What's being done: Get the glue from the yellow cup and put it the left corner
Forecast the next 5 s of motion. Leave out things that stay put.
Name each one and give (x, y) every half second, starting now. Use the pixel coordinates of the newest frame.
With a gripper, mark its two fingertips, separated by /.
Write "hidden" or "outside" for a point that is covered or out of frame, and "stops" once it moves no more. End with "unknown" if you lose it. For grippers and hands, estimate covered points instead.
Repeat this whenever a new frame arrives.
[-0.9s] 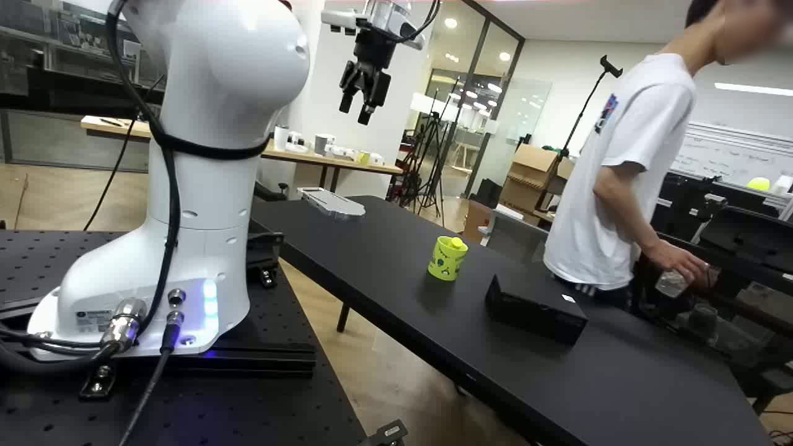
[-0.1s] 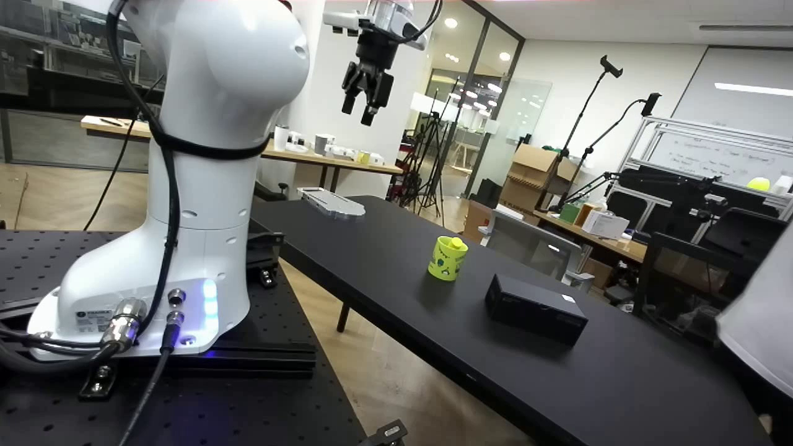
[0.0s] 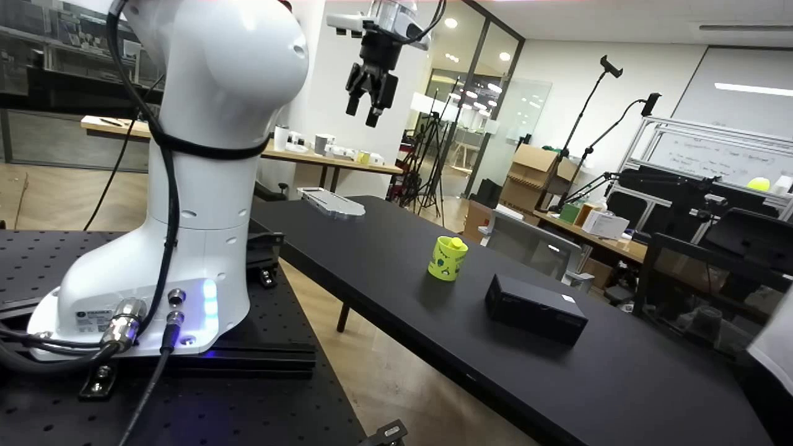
green and yellow glue stick: (449, 256) (449, 256) (449, 256) (449, 256) (449, 256) (449, 256) (449, 256) (449, 242) (479, 235) (537, 243) (588, 250)
gripper: (371, 126)/(353, 115) (460, 165)/(442, 151) (505, 205)/(495, 190) (467, 216)/(465, 203) (458, 239)/(459, 225) (457, 246)/(459, 231) (456, 249)/(459, 240) (460, 236)/(461, 230) (469, 202)/(466, 198) (528, 198)/(520, 197) (619, 223)/(605, 222)

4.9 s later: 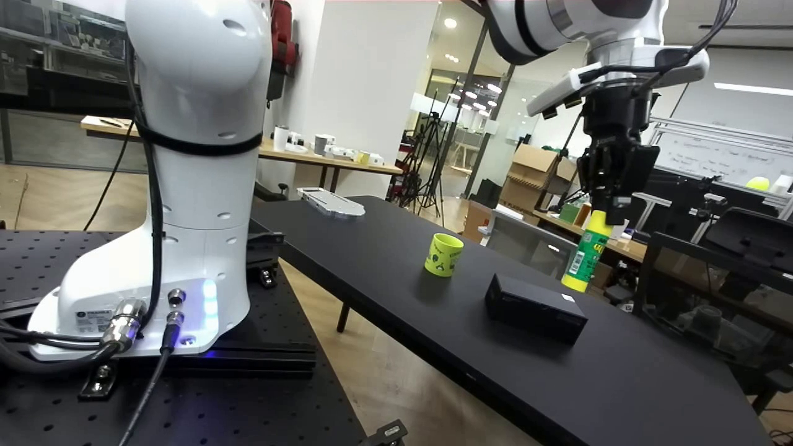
green and yellow glue stick: (587, 250) (592, 251) (667, 269) (764, 333) hidden hidden (787, 388) (776, 424) (780, 442) stops
gripper: (615, 222)/(601, 221) (617, 222)/(603, 220) (695, 237)/(678, 234) outside/(791, 288) outside outside outside outside/(790, 394) outside stops

